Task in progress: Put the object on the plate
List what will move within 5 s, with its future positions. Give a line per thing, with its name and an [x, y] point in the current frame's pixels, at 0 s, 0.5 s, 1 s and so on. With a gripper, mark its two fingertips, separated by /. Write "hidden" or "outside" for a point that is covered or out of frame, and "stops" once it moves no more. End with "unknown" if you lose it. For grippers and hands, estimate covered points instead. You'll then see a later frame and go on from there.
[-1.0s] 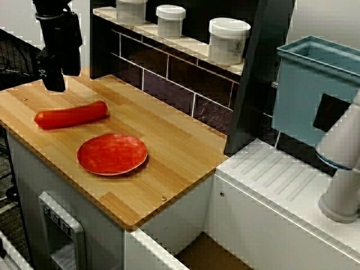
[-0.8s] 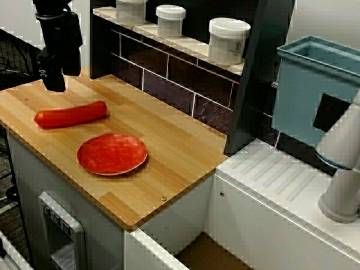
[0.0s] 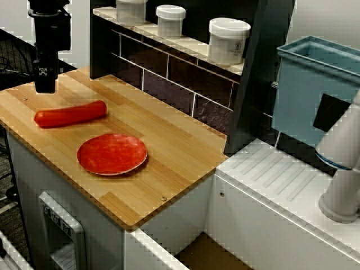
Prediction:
red toy sausage: [71, 115] [71, 115] [73, 115] [73, 115] [73, 115] [73, 115] [73, 106] [73, 95] [76, 94] [81, 108] [86, 122]
black robot gripper: [46, 92]/[51, 75] [54, 107]/[57, 88] [65, 105]/[65, 86] [68, 110]/[67, 91] [70, 116]/[70, 98] [73, 125]/[73, 108] [71, 118]/[75, 103] [67, 106]/[76, 94] [67, 105]/[80, 94] [71, 120]/[86, 108] [76, 135]/[92, 121]

